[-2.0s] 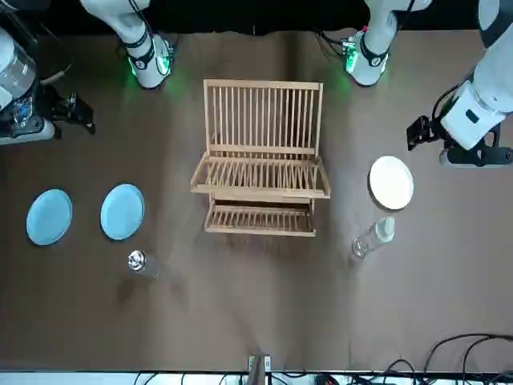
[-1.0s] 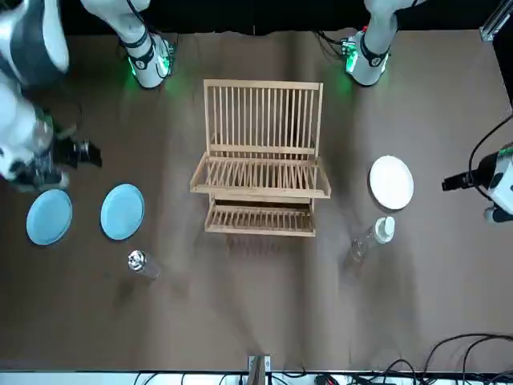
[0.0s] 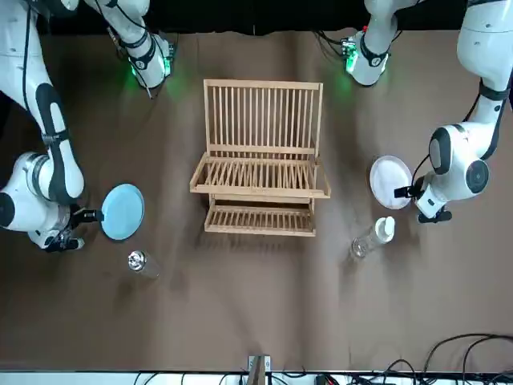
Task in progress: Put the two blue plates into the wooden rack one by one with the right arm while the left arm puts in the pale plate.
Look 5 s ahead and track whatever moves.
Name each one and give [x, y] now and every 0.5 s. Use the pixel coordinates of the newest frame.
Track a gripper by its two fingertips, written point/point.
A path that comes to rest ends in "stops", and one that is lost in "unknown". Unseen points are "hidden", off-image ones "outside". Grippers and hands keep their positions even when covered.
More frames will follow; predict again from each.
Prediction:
blue plate: [122, 212] [122, 212] [123, 209] [125, 174] [154, 126] [202, 106] [228, 120] [226, 120] [219, 120] [213, 120] [219, 122]
pale pink plate: [391, 183] [391, 183] [392, 184] [390, 184] [404, 154] [375, 121] [322, 115] [300, 125] [297, 128] [293, 131] [293, 131]
left gripper: [100, 214]/[103, 220] [104, 212]/[106, 216] [104, 209]/[105, 212] [104, 178]/[105, 180] [131, 129]/[132, 132] [178, 106]/[178, 109] [205, 117]/[206, 119] [204, 116]/[205, 119] [196, 114]/[197, 116] [190, 112]/[190, 114] [198, 112]/[199, 115]
right gripper: [395, 192]/[396, 197] [403, 184]/[403, 188] [406, 183]/[406, 186] [409, 181]/[409, 185] [425, 150]/[425, 153] [399, 115]/[399, 118] [345, 106]/[345, 109] [322, 112]/[322, 116] [321, 126]/[322, 132] [323, 140]/[325, 148] [371, 156]/[373, 165]

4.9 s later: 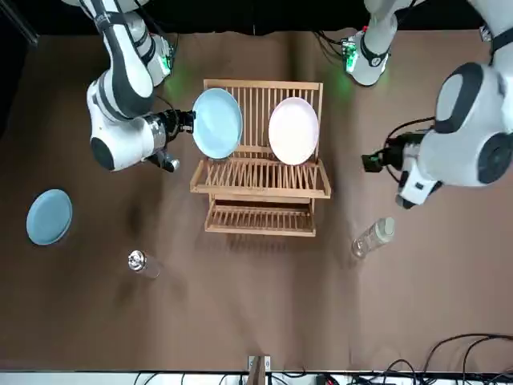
blue plate: [217, 124] [225, 116] [230, 123] [233, 126] stops
blue plate: [49, 217] [49, 217] [49, 217] [49, 217] [49, 217] [49, 217] [49, 217] [49, 217] [49, 216] [50, 213] [58, 201]
left gripper: [196, 114]/[196, 116] [204, 107]/[205, 110] [208, 107]/[210, 111] [206, 107]/[208, 113] [165, 134]/[167, 139] [94, 153]/[96, 158] [39, 181]/[42, 186] [37, 196]/[39, 201] [41, 199]/[42, 202] stops
right gripper: [363, 158]/[366, 168] [393, 150]/[393, 158] [414, 155]/[414, 163] [425, 152]/[425, 160] [429, 142]/[428, 150] [430, 131]/[430, 139] stops

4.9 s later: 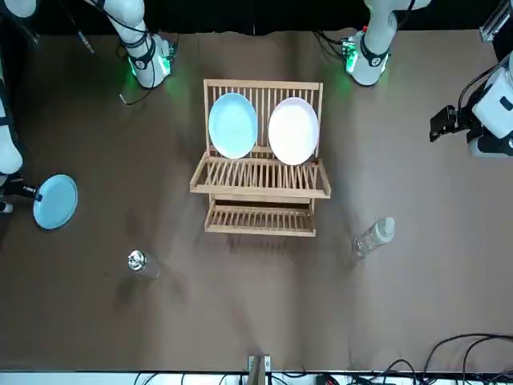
blue plate: [55, 201] [76, 199] [92, 189] [95, 152] [113, 113] [162, 101] [203, 110] [223, 121] [231, 125] [232, 127] [232, 130]
left gripper: [41, 197]/[42, 200] [59, 196]/[60, 199] [74, 190]/[75, 192] [77, 159]/[77, 162] [94, 121]/[94, 123] [140, 101]/[141, 104] [182, 103]/[182, 106] [202, 110]/[202, 113] [210, 113]/[211, 115] [212, 112]/[213, 116] [194, 118]/[196, 123]

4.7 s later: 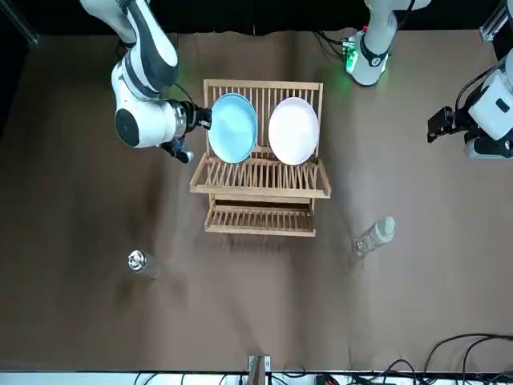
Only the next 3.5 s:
left gripper: [211, 111]/[212, 116] [180, 123]/[182, 128] [149, 135]/[151, 140] [119, 136]/[120, 142] [99, 128]/[101, 135] [88, 120]/[90, 127] [86, 122]/[88, 130] [85, 127]/[88, 135]

